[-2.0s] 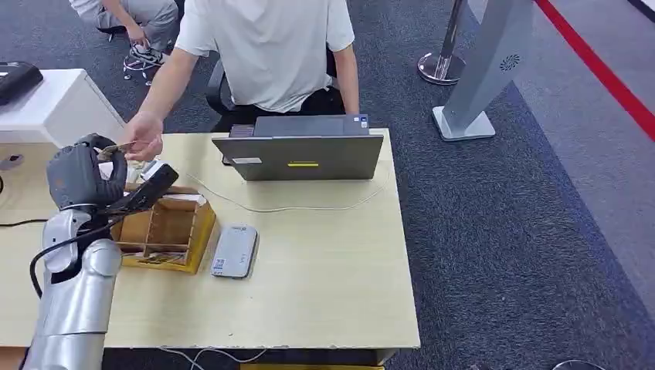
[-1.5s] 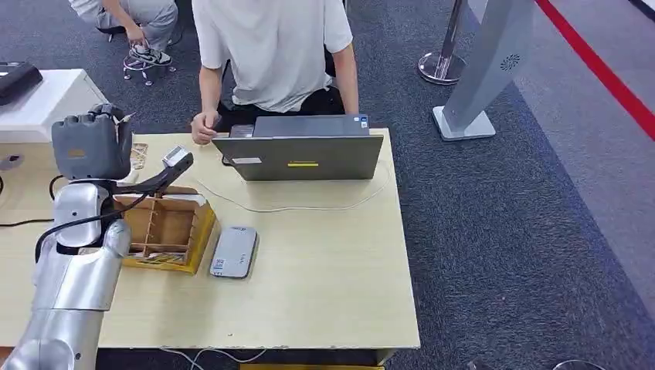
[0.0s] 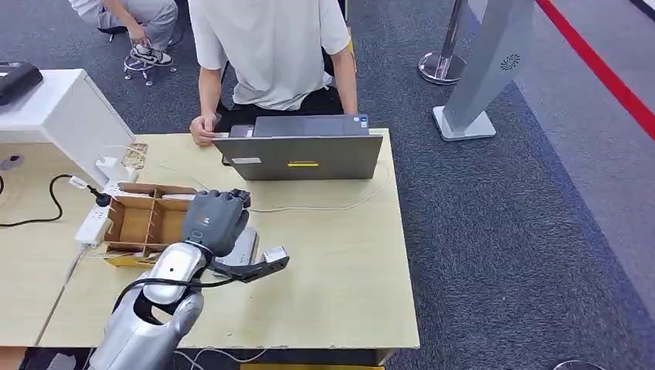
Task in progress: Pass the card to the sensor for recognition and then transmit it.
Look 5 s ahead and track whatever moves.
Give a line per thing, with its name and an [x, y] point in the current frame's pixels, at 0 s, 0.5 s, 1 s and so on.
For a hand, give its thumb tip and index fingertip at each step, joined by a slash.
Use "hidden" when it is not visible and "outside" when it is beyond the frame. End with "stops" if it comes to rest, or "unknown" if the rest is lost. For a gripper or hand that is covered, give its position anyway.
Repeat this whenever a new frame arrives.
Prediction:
small gold card: hidden hidden hidden [224, 243] [227, 227] [214, 177] [161, 128] [171, 127] [179, 145] stops
robot hand: [246, 212]/[246, 196] [238, 222]/[237, 208] [230, 233]/[228, 220] [222, 243]/[219, 232] [227, 230]/[225, 218] [213, 184]/[208, 174] [160, 134]/[150, 122] [162, 147]/[139, 86] [197, 192]/[179, 132] [213, 243]/[197, 186] [197, 271]/[185, 211]
human hand on the left: [212, 126]/[214, 136] [212, 126]/[214, 136] [212, 126]/[214, 136] [212, 126]/[214, 136] [212, 126]/[214, 136] [184, 134]/[190, 145] [144, 114]/[157, 133] [150, 127]/[149, 141] [162, 132]/[153, 136] [190, 129]/[190, 140] [220, 125]/[222, 136]

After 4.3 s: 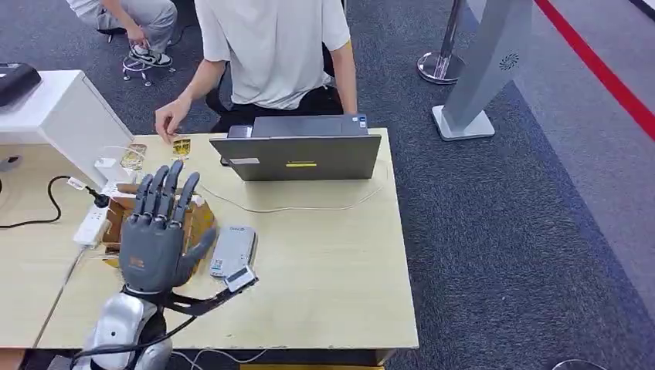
robot hand: [213, 230]/[196, 174] [213, 263]/[199, 203] [173, 283]/[164, 223] [162, 275]/[150, 216] [153, 275]/[141, 218] [144, 278]/[132, 223] [144, 278]/[132, 224] [156, 273]/[145, 219] [158, 269]/[147, 214] [155, 266]/[143, 210] [154, 265]/[143, 211]
human hand on the left: [170, 132]/[169, 142] [220, 126]/[222, 136] stops

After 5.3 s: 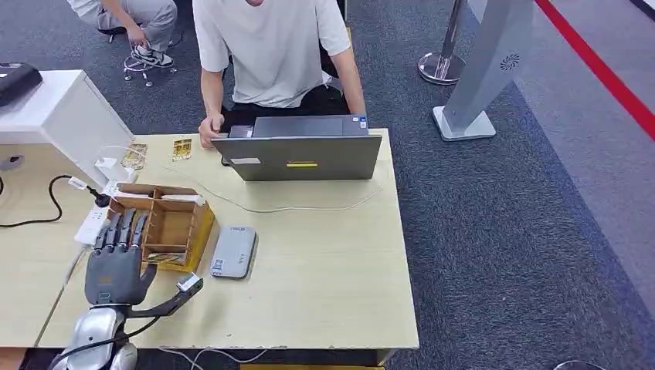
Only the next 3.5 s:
gold patterned card: [164, 257] [164, 252] [166, 249] [178, 214] [176, 180] [169, 147] [167, 161] [169, 179]
robot hand: [154, 265]/[144, 214] [150, 254]/[146, 244] [151, 253]/[147, 245] [160, 226]/[156, 218] [158, 193]/[155, 185] [152, 160]/[149, 152] [141, 181]/[126, 138] [105, 214]/[78, 157]
human hand on the left: [218, 127]/[219, 136] [218, 127]/[219, 136] [218, 127]/[219, 136] [199, 137]/[199, 148] [183, 139]/[179, 151] [169, 138]/[159, 150] [166, 154]/[148, 163] [156, 176]/[143, 195]

